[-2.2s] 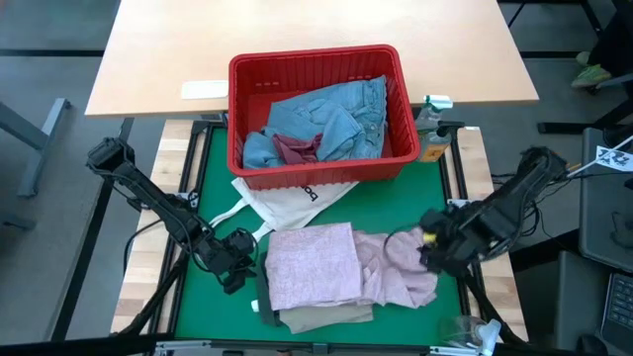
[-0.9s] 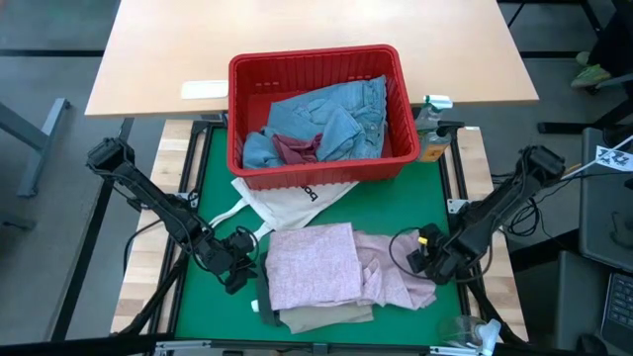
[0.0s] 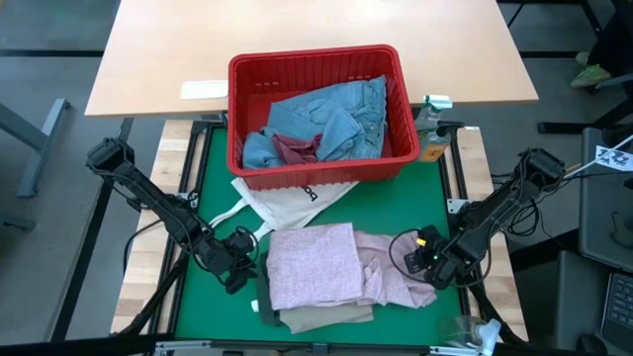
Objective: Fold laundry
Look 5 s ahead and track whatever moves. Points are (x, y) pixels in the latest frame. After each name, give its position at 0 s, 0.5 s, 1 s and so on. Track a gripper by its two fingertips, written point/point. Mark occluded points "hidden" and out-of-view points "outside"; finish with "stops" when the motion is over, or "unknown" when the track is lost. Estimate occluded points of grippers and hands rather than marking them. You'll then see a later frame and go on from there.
light pink garment: (348, 267) (347, 269) (346, 269) (334, 268) (317, 269) (312, 268) stops
robot's left gripper: (256, 268)/(257, 277) (275, 271)/(274, 280) (283, 279)/(283, 288) (283, 279)/(282, 288) (283, 279)/(282, 288) (282, 279)/(282, 289) (283, 278)/(282, 288) (281, 284)/(278, 294) (265, 302)/(260, 311) (273, 309)/(267, 321) (295, 310)/(290, 322)
robot's right gripper: (413, 257)/(416, 256) (413, 263)/(414, 262) (400, 265)/(401, 264) (362, 261)/(363, 260) (315, 253)/(315, 253) (304, 253)/(305, 253) (303, 254)/(304, 252) (288, 254)/(290, 245) (296, 310)/(286, 293) (302, 317)/(298, 300) (341, 322)/(341, 302)

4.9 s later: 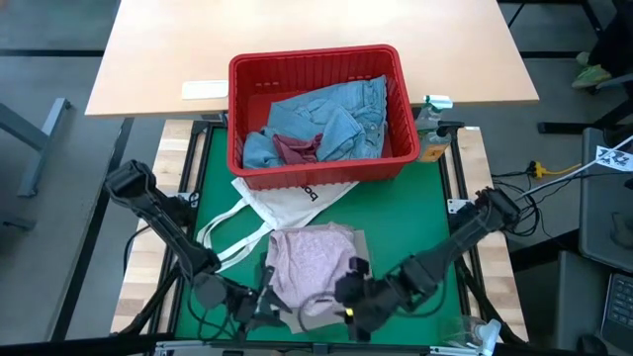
robot's left gripper: (291, 314)/(286, 325) (298, 303)/(292, 315) (299, 290)/(294, 301) (298, 290)/(293, 301) (296, 289)/(291, 300) (293, 288)/(292, 290) (271, 288)/(271, 289) (263, 299)/(263, 300) stops
robot's right gripper: (333, 313)/(335, 293) (350, 333)/(349, 312) (341, 325)/(343, 306) (343, 311)/(352, 297) (346, 303)/(357, 291) (349, 300)/(360, 289) (354, 299)/(364, 289) (360, 305)/(365, 298) (350, 297)/(355, 288) (343, 298)/(348, 290) (346, 299)/(350, 291)

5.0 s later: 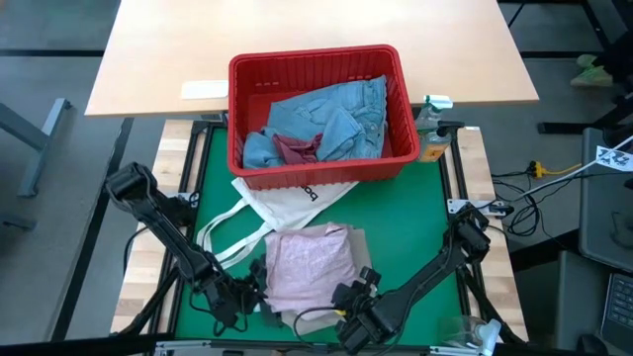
robot's left gripper: (265, 300)/(265, 301) (271, 300)/(268, 307) (263, 315)/(258, 323) (278, 307)/(274, 316) (286, 256)/(285, 265) (280, 243)/(281, 250) (284, 246)/(283, 254) (286, 266)/(284, 274) (274, 265)/(273, 273) (278, 285)/(277, 293) (277, 294)/(275, 303)
robot's right gripper: (346, 299)/(350, 291) (347, 300)/(351, 292) (350, 304)/(353, 295) (344, 284)/(347, 274) (337, 240)/(339, 232) (343, 239)/(345, 232) (345, 240)/(347, 232) (337, 267)/(339, 258) (335, 274)/(337, 265) (339, 279)/(341, 270) (335, 294)/(336, 285)

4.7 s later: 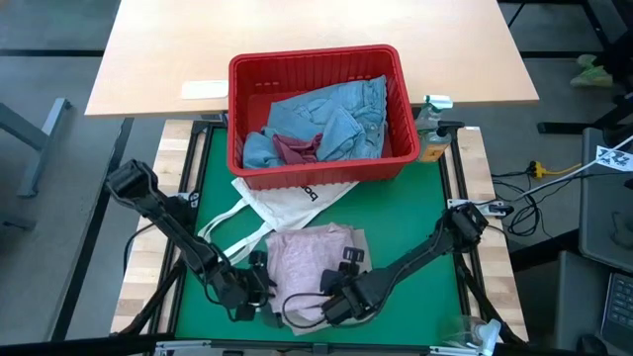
robot's left gripper: (276, 288)/(275, 296) (279, 299)/(276, 308) (278, 301)/(275, 310) (278, 300)/(276, 308) (277, 302)/(274, 311) (272, 310)/(269, 318) (279, 315)/(276, 323) (288, 310)/(285, 319) (303, 256)/(305, 265) (292, 243)/(293, 251) (285, 245)/(285, 253)
robot's right gripper: (339, 280)/(341, 272) (338, 308)/(339, 299) (339, 302)/(341, 293) (344, 308)/(345, 299) (345, 311)/(345, 302) (345, 311)/(345, 302) (346, 312)/(346, 302) (348, 296)/(347, 287) (339, 255)/(340, 247) (350, 239)/(350, 231) (352, 246)/(352, 238)

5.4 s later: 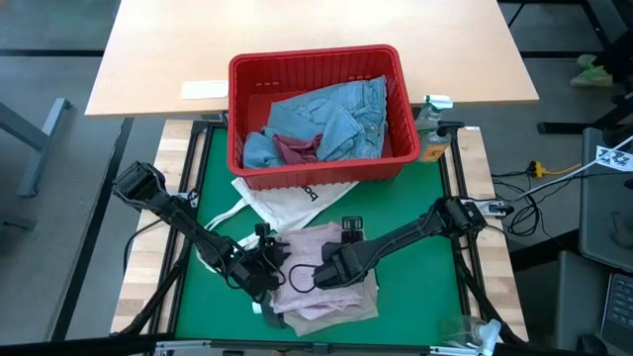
robot's left gripper: (290, 246)/(291, 253) (298, 244)/(300, 257) (305, 229)/(307, 244) (290, 194)/(293, 209) (281, 127)/(289, 138) (296, 112)/(302, 120) (313, 114)/(318, 121) (312, 134)/(318, 140) (309, 146)/(315, 152) stops
robot's right gripper: (351, 245)/(351, 237) (348, 241)/(348, 233) (354, 229)/(355, 219) (360, 221)/(360, 212) (347, 229)/(347, 220) (341, 231)/(341, 222) stops

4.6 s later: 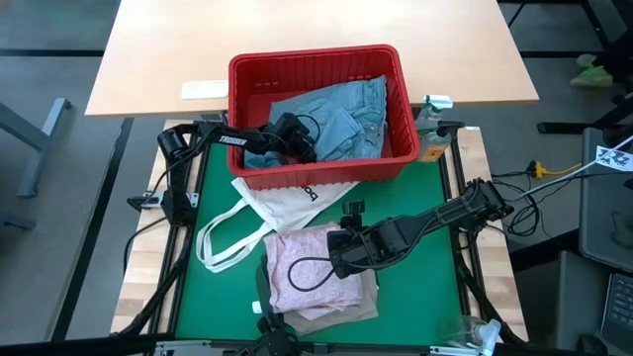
robot's left gripper: (308, 148)/(313, 154) (306, 151)/(311, 155) (309, 155)/(309, 155) (314, 148)/(314, 148) (312, 128)/(312, 128) (304, 117)/(304, 117) (296, 124)/(296, 124) (299, 135)/(299, 135) stops
robot's right gripper: (339, 232)/(339, 223) (340, 232)/(339, 223) (361, 211)/(361, 202) (379, 168)/(382, 159) (389, 138)/(393, 129) (367, 145)/(371, 136) (333, 165)/(335, 157) (312, 172)/(315, 164) (309, 173)/(312, 166) (302, 159)/(306, 152) (310, 157)/(313, 153)

